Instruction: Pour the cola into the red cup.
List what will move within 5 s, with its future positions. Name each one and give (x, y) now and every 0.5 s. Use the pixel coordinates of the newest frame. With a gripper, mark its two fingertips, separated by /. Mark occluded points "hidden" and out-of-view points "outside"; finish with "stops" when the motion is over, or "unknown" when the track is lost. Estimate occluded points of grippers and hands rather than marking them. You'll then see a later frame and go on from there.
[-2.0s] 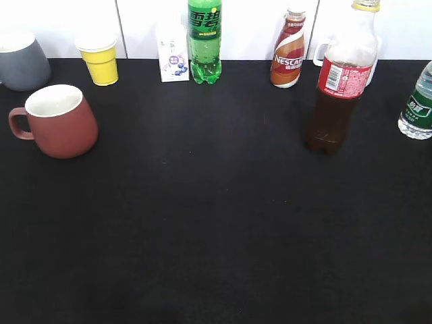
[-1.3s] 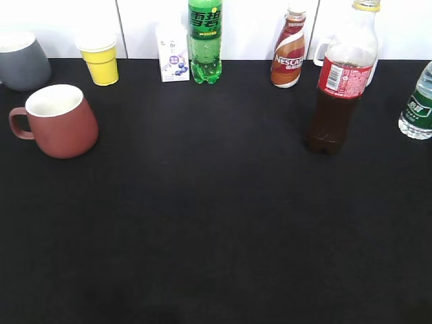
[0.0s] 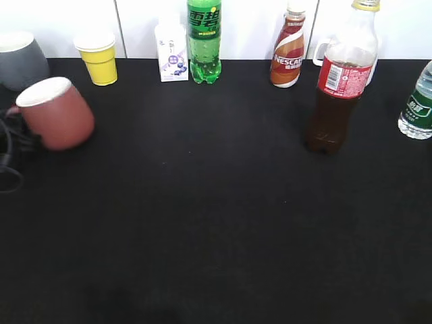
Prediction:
red cup: (55, 113) (80, 95) (150, 116) (161, 119) (161, 119) (161, 120) (161, 121) (187, 113) (218, 104) (241, 99) (244, 106)
cola bottle with red label: (343, 80) (343, 80) (343, 80) (343, 80) (343, 80) (339, 79) (335, 77) (343, 56) (354, 31) (360, 14) (358, 13)
robot's left gripper: (23, 116)/(37, 118) (66, 66)/(69, 68) (150, 85)/(153, 89) (149, 85)/(152, 89) (149, 86)/(152, 89) (149, 87)/(152, 90) (149, 87)/(152, 90) (159, 95)/(162, 99) (215, 56)/(219, 60) (221, 62)/(224, 65) (225, 68)/(229, 72)
robot's right gripper: outside outside outside outside (343, 109)/(386, 99) (329, 113)/(375, 109) (309, 73)/(351, 69) (314, 66)/(346, 62) (329, 9)/outside (330, 14)/outside (331, 13)/outside

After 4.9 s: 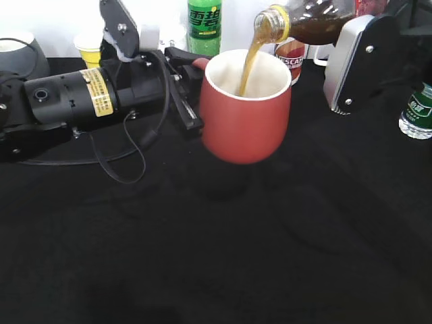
red cup: (244, 105) (244, 107) (244, 109) (238, 93) (166, 76) (113, 90) (112, 108) (107, 115) stops
cola bottle with red label: (358, 14) (358, 12) (358, 9) (353, 5) (347, 15) (344, 24) (344, 21) (344, 20) (337, 48) (326, 71) (326, 72)
robot's left gripper: (225, 68)/(229, 72) (226, 68)/(229, 72) (226, 70)/(229, 74) (223, 63)/(226, 67) (128, 34)/(132, 36) (85, 93)/(88, 94) (78, 97)/(92, 102) (64, 114)/(84, 119) (22, 100)/(52, 108) outside/(15, 47) outside/(9, 122)
robot's right gripper: (331, 13)/outside (332, 13)/outside (334, 8)/outside (336, 2)/outside outside outside outside outside (318, 33)/(352, 27) (306, 88)/(345, 83) (337, 110)/(379, 101)

